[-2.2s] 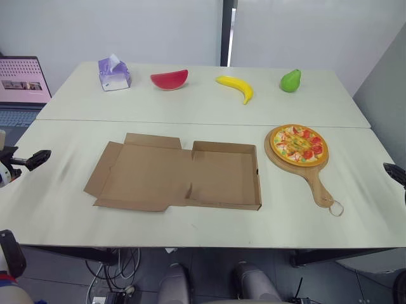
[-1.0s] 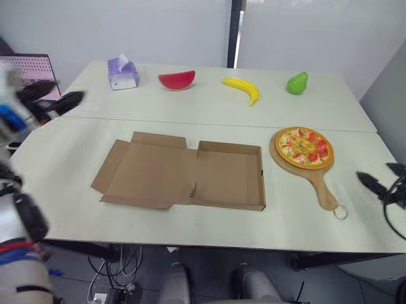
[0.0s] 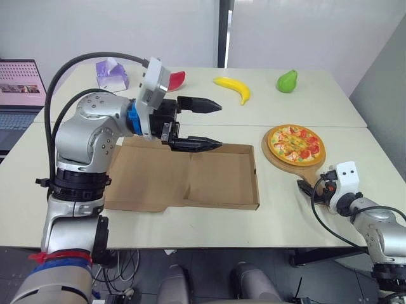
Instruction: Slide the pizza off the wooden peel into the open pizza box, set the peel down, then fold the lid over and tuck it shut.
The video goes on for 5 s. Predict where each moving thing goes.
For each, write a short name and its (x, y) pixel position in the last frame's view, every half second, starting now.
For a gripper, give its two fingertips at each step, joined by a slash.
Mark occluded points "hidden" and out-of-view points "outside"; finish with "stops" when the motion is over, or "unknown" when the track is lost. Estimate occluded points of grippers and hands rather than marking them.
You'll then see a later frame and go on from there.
toy pizza: (296, 144) (293, 142) (263, 106) (242, 116) (227, 144) (225, 178) (230, 182) (227, 183) (223, 183) (224, 183) (228, 183)
wooden pizza peel: (298, 158) (296, 156) (267, 119) (250, 117) (239, 125) (243, 128) (286, 105) (318, 137) (319, 166) (319, 168) (323, 170)
left gripper: (222, 108)/(223, 144) (217, 111)/(219, 146) (189, 105)/(195, 134) (180, 108)/(186, 137) (178, 113)/(182, 142) (178, 112)/(182, 142) (189, 110)/(191, 141) (218, 112)/(216, 147) (197, 103)/(204, 128) (122, 141)/(129, 149) (92, 182)/(92, 187)
right gripper: (297, 180)/(322, 174) (303, 177)/(314, 174) (286, 143)/(298, 135) (274, 142)/(284, 131) (266, 150)/(274, 138) (270, 153)/(278, 140) (306, 136)/(319, 124) (328, 163)/(343, 158) (325, 159)/(349, 150) (253, 141)/(272, 117) (197, 145)/(209, 113)

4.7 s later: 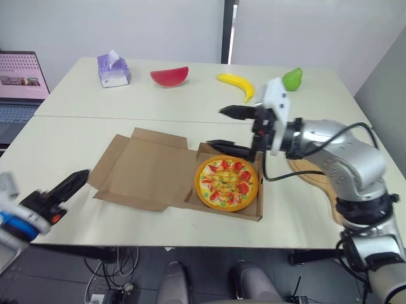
toy pizza: (226, 183) (228, 184) (226, 184) (225, 184) (229, 181) (226, 177) (219, 173) stops
cardboard pizza box: (177, 174) (179, 174) (177, 173) (174, 172) (183, 158) (197, 140) (216, 133) (220, 127) stops
left gripper: (88, 170)/(89, 174) (95, 190)/(95, 196) (105, 186)/(105, 192) (102, 189)/(103, 193) (110, 156)/(111, 160) (136, 108)/(136, 112) (174, 85)/(174, 88) (181, 72)/(181, 76) (181, 69)/(182, 73) (182, 71)/(183, 74) (183, 73)/(183, 76)
right gripper: (206, 142)/(219, 111) (190, 147)/(202, 114) (193, 149)/(206, 117) (200, 146)/(213, 114) (278, 144)/(280, 139) (273, 174)/(272, 168) (262, 184)/(262, 181) (264, 131)/(279, 121) (265, 98)/(281, 87) (262, 90)/(270, 83) (260, 83)/(261, 80)

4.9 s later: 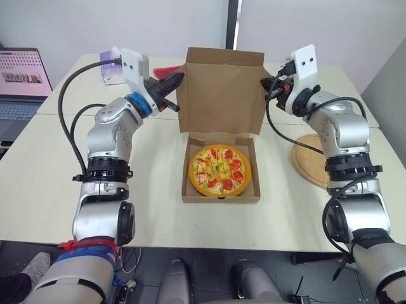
toy pizza: (219, 170) (218, 169) (216, 169) (215, 168) (214, 168) (213, 168) (212, 168) (210, 168) (207, 166) (201, 162) (199, 159)
cardboard pizza box: (221, 125) (219, 128) (217, 130) (215, 133) (213, 136) (212, 135) (210, 141) (210, 155) (209, 156) (206, 148) (204, 141)
left gripper: (183, 72)/(184, 75) (181, 78)/(181, 81) (178, 84)/(179, 87) (176, 89)/(176, 93) (173, 94)/(173, 97) (172, 92)/(173, 96) (172, 100)/(173, 103) (171, 122)/(172, 126) (174, 123)/(175, 126) (180, 107)/(181, 110) (181, 97)/(182, 101)
right gripper: (261, 82)/(261, 79) (259, 87)/(260, 84) (257, 92)/(258, 88) (254, 96)/(255, 92) (249, 98)/(251, 94) (246, 95)/(247, 92) (244, 103)/(246, 100) (246, 124)/(247, 121) (247, 132)/(248, 129) (246, 130)/(248, 127) (245, 122)/(246, 119)

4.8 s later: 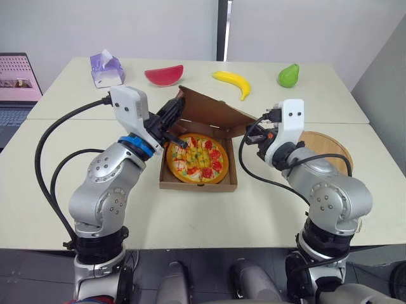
toy pizza: (197, 159) (202, 159) (204, 160) (204, 160) (204, 160) (204, 159) (202, 158) (205, 161) (207, 161) (210, 155) (211, 155)
wooden pizza peel: (322, 167) (326, 169) (329, 170) stops
cardboard pizza box: (204, 143) (204, 138) (204, 132) (204, 126) (205, 123) (205, 121) (205, 118) (205, 128) (206, 127) (208, 119) (211, 128)
left gripper: (183, 98)/(185, 101) (177, 97)/(178, 100) (172, 92)/(173, 95) (172, 82)/(172, 85) (174, 78)/(174, 81) (176, 74)/(176, 77) (179, 67)/(179, 70) (171, 89)/(171, 92) (169, 87)/(170, 91) (170, 78)/(170, 81) (175, 93)/(176, 97)
right gripper: (246, 129)/(247, 125) (244, 112)/(245, 108) (242, 98)/(243, 94) (240, 90)/(241, 86) (240, 85)/(241, 82) (240, 84)/(241, 81) (240, 83)/(242, 80) (234, 86)/(235, 83) (235, 84)/(236, 80) (240, 76)/(241, 73) (246, 91)/(247, 88)

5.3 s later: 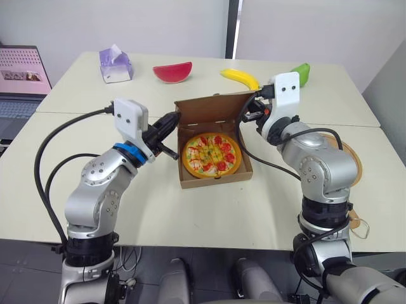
toy pizza: (211, 155) (212, 155) (211, 153) (212, 150) (214, 147) (218, 144) (222, 144) stops
cardboard pizza box: (213, 139) (216, 136) (217, 130) (217, 121) (220, 113) (226, 108) (227, 116) (224, 128) (224, 141) (223, 146) (223, 146)
left gripper: (180, 112)/(180, 115) (185, 100)/(186, 103) (190, 88)/(192, 91) (192, 77)/(194, 80) (197, 68)/(198, 72) (206, 61)/(207, 65) (201, 75)/(203, 79) (195, 93)/(196, 96) (191, 115)/(192, 119) (187, 140)/(188, 144) (188, 147)/(190, 152)
right gripper: (248, 105)/(249, 101) (251, 110)/(253, 107) (254, 108)/(255, 105) (257, 94)/(258, 91) (261, 84)/(262, 81) (268, 78)/(269, 75) (263, 82)/(264, 79) (256, 105)/(258, 102) (255, 130)/(256, 126) (252, 151)/(260, 143) (252, 166)/(273, 149)

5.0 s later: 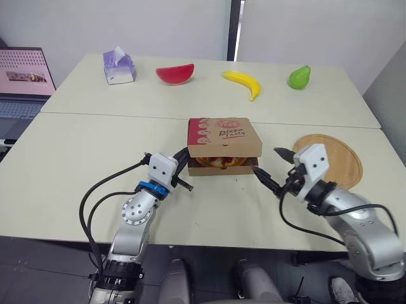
left gripper: (188, 147)/(190, 152) (188, 150)/(189, 154) (183, 157)/(193, 166) (176, 138)/(182, 145) (194, 139)/(196, 143) (200, 142)/(201, 145) (201, 143)/(202, 147) (203, 140)/(204, 144) stops
right gripper: (252, 166)/(273, 149) (240, 134)/(246, 128) (238, 142)/(241, 137) (238, 147)/(241, 143) (241, 148)/(243, 145) (241, 151)/(246, 140) (241, 155)/(249, 134) (240, 160)/(251, 132) (241, 158)/(251, 130) (239, 157)/(250, 129) (232, 157)/(243, 129)

